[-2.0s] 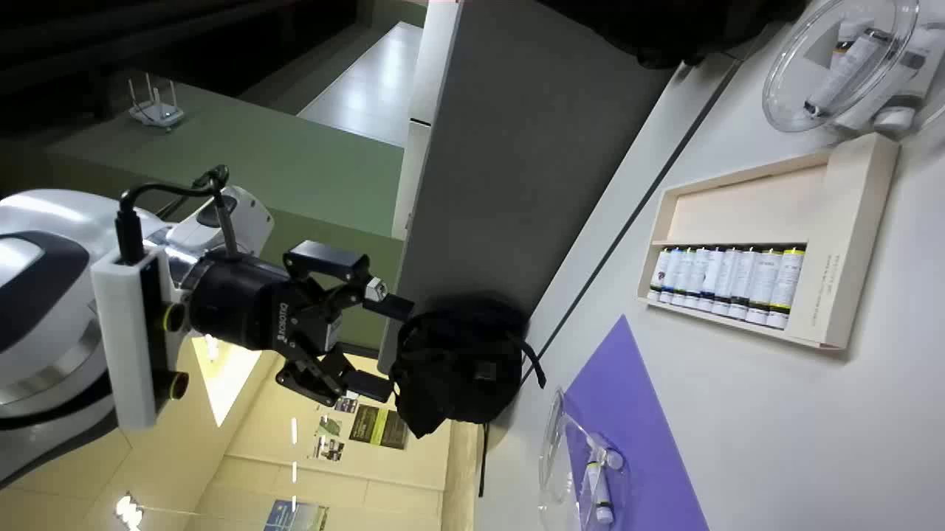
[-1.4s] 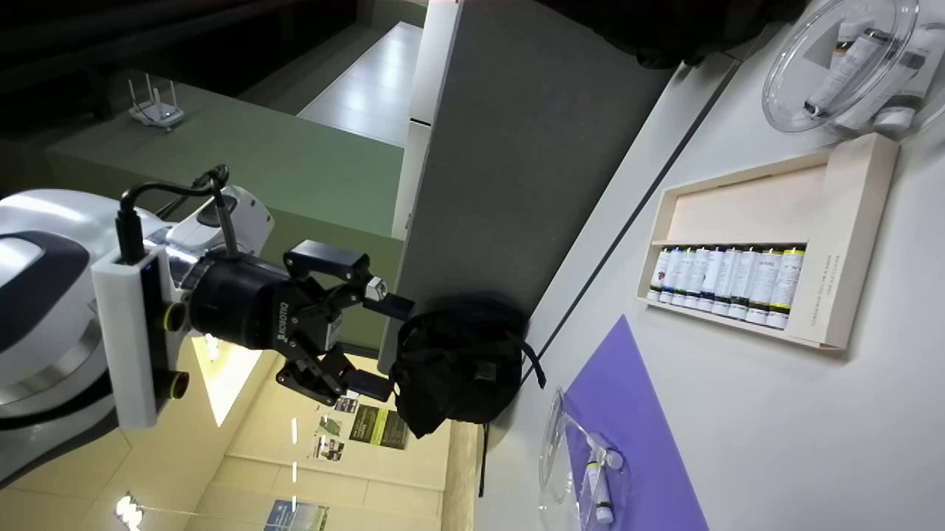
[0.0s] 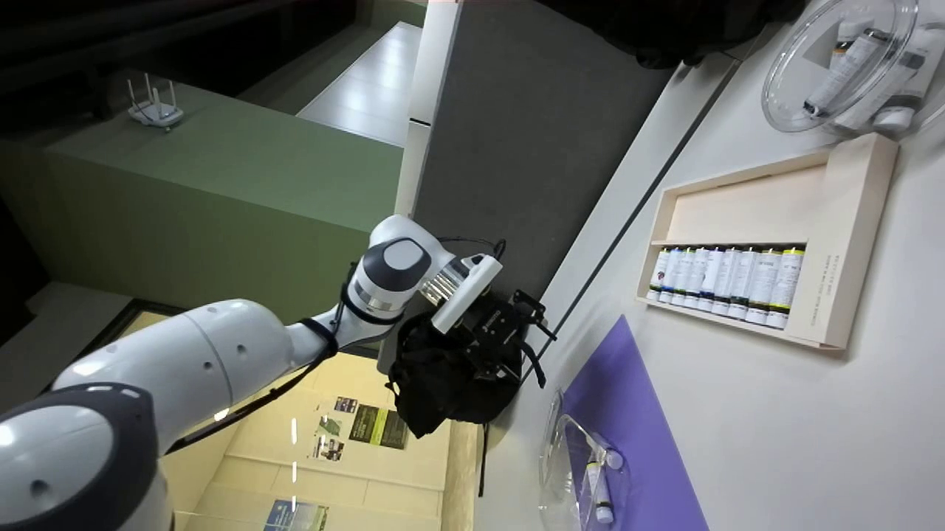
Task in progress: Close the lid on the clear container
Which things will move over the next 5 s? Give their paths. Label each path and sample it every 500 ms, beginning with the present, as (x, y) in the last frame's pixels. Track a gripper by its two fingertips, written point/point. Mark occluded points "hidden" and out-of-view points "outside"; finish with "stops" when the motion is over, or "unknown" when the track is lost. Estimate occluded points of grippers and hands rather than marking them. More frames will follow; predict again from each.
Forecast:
clear hinged lid: (557, 440) (557, 440) (557, 440) (557, 440) (557, 440) (557, 440) (552, 440) (540, 440) (527, 440) (519, 442) (512, 446)
gripper: (554, 340)/(521, 379) (561, 352)/(528, 389) (565, 344)/(534, 380) (568, 345)/(538, 377) (563, 372)/(530, 397) (566, 389)/(530, 410) (568, 396)/(528, 412) (559, 398)/(518, 408) (537, 403)/(494, 405) (526, 410)/(483, 409) (524, 410)/(480, 409)

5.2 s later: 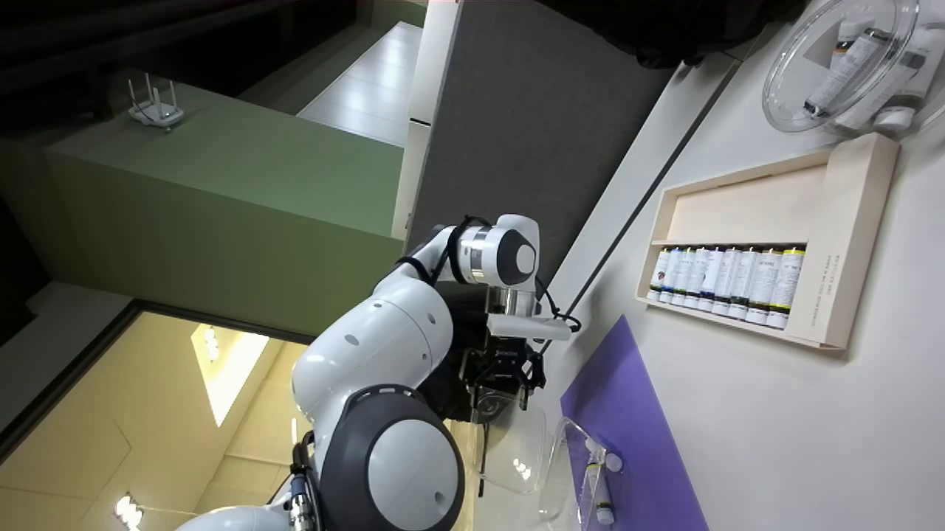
clear plastic container: (586, 484) (587, 488) (587, 493) (587, 498) (584, 507) (582, 515) stops
clear hinged lid: (509, 447) (511, 457) (512, 467) (513, 476) (516, 483) (519, 491) (522, 498) (525, 504) (546, 510) (561, 513) (561, 513)
gripper: (522, 409)/(477, 408) (514, 410)/(468, 409) (514, 418)/(467, 418) (526, 432)/(476, 433) (531, 441)/(480, 449) (532, 440)/(484, 460) (519, 453)/(471, 477) (507, 474)/(455, 497) (526, 517)/(470, 530) (536, 518)/outside (490, 480)/(434, 509)

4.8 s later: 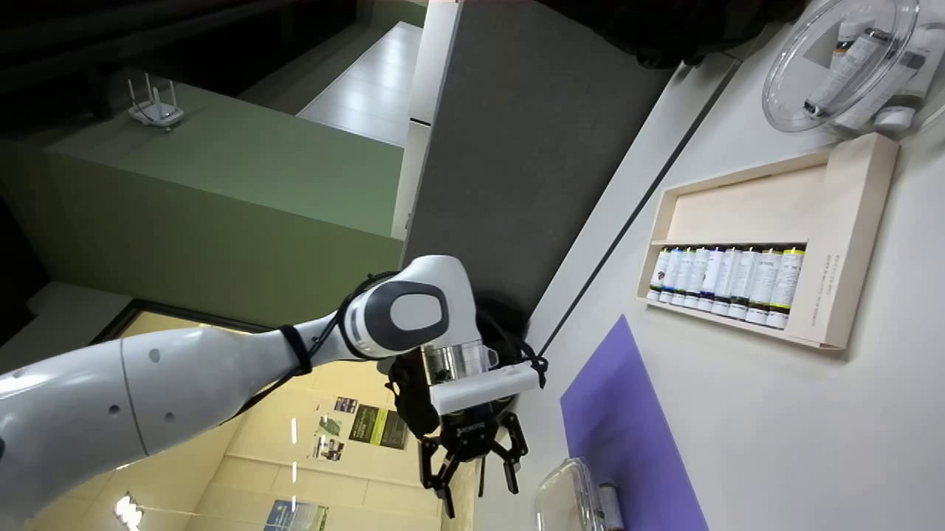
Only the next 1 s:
gripper: (511, 491)/(455, 514) (473, 455)/(421, 495) (480, 414)/(439, 467)

